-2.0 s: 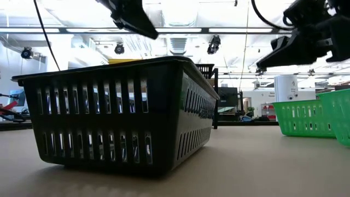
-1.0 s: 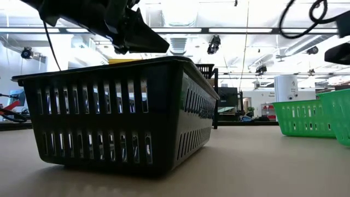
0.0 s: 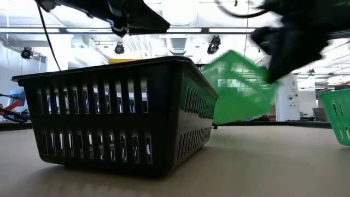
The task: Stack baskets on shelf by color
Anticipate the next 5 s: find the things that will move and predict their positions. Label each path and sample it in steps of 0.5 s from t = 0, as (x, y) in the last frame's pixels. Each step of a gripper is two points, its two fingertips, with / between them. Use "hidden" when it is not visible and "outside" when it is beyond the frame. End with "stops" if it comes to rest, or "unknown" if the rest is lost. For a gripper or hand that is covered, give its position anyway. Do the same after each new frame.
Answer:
green plastic basket: (236, 89) hidden hidden hidden hidden hidden (163, 80) (163, 60) (163, 51) (162, 58) hidden
robot's left gripper: (166, 30)/(168, 27) (161, 32)/(163, 29) (167, 43)/(170, 40) (185, 75)/(189, 73) (175, 104)/(184, 104) (176, 108)/(177, 108) (167, 27)/(167, 27) (164, 20)/(164, 20) (163, 45)/(163, 45) (163, 47)/(163, 48) (161, 41)/(162, 44)
robot's right gripper: (262, 87)/(262, 87) (172, 94)/(172, 93) (227, 82)/(225, 83) (247, 81)/(245, 82) (245, 87)/(244, 88) (242, 97)/(241, 97) (241, 91)/(240, 91) stops

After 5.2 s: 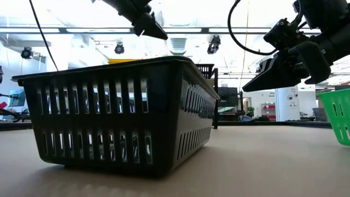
black plastic basket: (120, 114) (120, 114) (120, 114) (120, 114) (120, 114) (82, 94) (61, 118) (57, 118) (88, 109) (126, 99) (160, 87)
robot's left gripper: (165, 36)/(166, 38) (163, 49)/(165, 50) (156, 49)/(159, 51) (147, 29)/(145, 28) (106, 81)/(103, 77) (117, 99)/(116, 98) (137, 63)/(138, 62) (108, 19)/(106, 14) (109, 32)/(108, 29) (106, 42)/(105, 41) (104, 49)/(104, 47)
robot's right gripper: (241, 91)/(240, 91) (241, 91)/(240, 91) (240, 91)/(239, 91) (244, 93)/(242, 94) (215, 80)/(211, 85) (168, 90)/(167, 98) (169, 88)/(157, 88) (180, 92)/(155, 80) (163, 50)/(143, 40) (131, 116)/(114, 102) (219, 83)/(219, 83)

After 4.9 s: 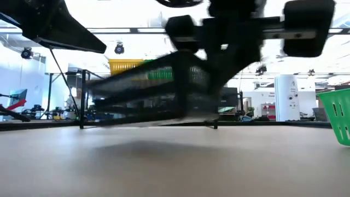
black plastic basket: (156, 90) (177, 72) (199, 54) (197, 66) stops
yellow plastic basket: (127, 70) (127, 70) (127, 70) (127, 70) (127, 70) (127, 70) (127, 70) (127, 70) (127, 70) (127, 70) (119, 69)
robot's left gripper: (104, 49)/(104, 47) (113, 52)/(115, 51) (123, 63)/(126, 63) stops
robot's right gripper: (198, 91)/(198, 91) (219, 12)/(219, 12) (201, 49)/(201, 49) (199, 63)/(199, 64) (200, 49)/(201, 50) (193, 68)/(194, 68) (198, 60)/(198, 61) (196, 69)/(196, 69) (186, 49)/(186, 50) (159, 62)/(159, 62) (146, 65)/(147, 66)

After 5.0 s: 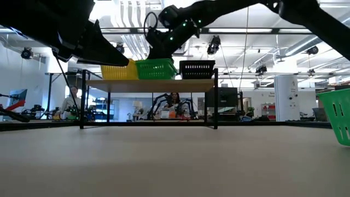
green plastic basket: (348, 117) (348, 117) (348, 117) (348, 117) (348, 117) (348, 117) (348, 117) (347, 117) (340, 117) (334, 118) (262, 113)
yellow plastic basket: (119, 69) (119, 69) (119, 69) (119, 69) (123, 69) (126, 70) stops
robot's left gripper: (124, 62)/(127, 62) (125, 59)/(127, 58) (141, 13)/(141, 13) (101, 54)/(101, 54) (113, 61)/(113, 61) (117, 52)/(117, 52) (127, 16)/(127, 16) (168, 63)/(168, 63) (181, 85)/(181, 85) (179, 89)/(179, 89) (171, 42)/(171, 42)
robot's right gripper: (146, 65)/(147, 66) (186, 42)/(186, 43) (226, 57)/(226, 58) (248, 71)/(248, 72) (244, 68)/(244, 69) (246, 73)/(245, 74) (255, 72)/(255, 72) outside outside outside (328, 116)/(327, 116)

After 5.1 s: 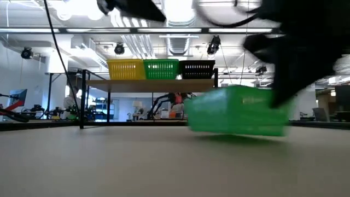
green plastic basket: (238, 111) (170, 118) (170, 118) (169, 118) (169, 116) (167, 99) (158, 41) (169, 29) (166, 48) (161, 53) (161, 62)
robot's left gripper: (165, 24)/(165, 24) (153, 31)/(153, 31) (177, 54)/(177, 54) (188, 86)/(197, 84) (182, 108)/(190, 109) (172, 89)/(173, 89) (155, 12)/(155, 12) (166, 12)/(166, 12) (163, 37)/(163, 37) (159, 44)/(159, 44) (160, 41)/(160, 43)
robot's right gripper: (275, 113)/(274, 113) (189, 87)/(187, 85) (278, 87)/(272, 88) (285, 90)/(282, 90) (282, 102)/(279, 102) (281, 104)/(279, 103) (280, 103)/(278, 102) (277, 101)/(275, 100) stops

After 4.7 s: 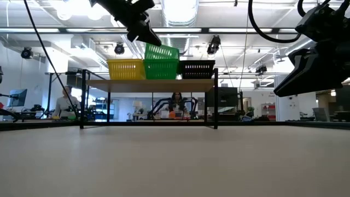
green plastic basket: (162, 55) (161, 66) (161, 66) (161, 66) (161, 66) (161, 66) (161, 66) (161, 66) hidden hidden (161, 66)
yellow plastic basket: hidden hidden hidden hidden hidden (202, 117) (175, 118) (176, 113) (181, 89) (186, 66) (137, 19)
robot's left gripper: (159, 43)/(159, 44) (159, 42)/(160, 43) (164, 27)/(164, 27) (158, 43)/(158, 43) (162, 52)/(162, 52) (161, 26)/(161, 26) (146, 58)/(146, 58) (135, 68)/(124, 71) (146, 111)/(132, 116) (157, 66)/(157, 66) (131, 14)/(131, 14)
robot's right gripper: (276, 99)/(274, 99) (276, 99)/(274, 99) (279, 87)/(276, 86) outside outside (186, 60)/(186, 60) (264, 89)/(264, 89) (274, 108)/(274, 108) (272, 104)/(272, 104) (273, 105)/(273, 105) (269, 103)/(269, 103)

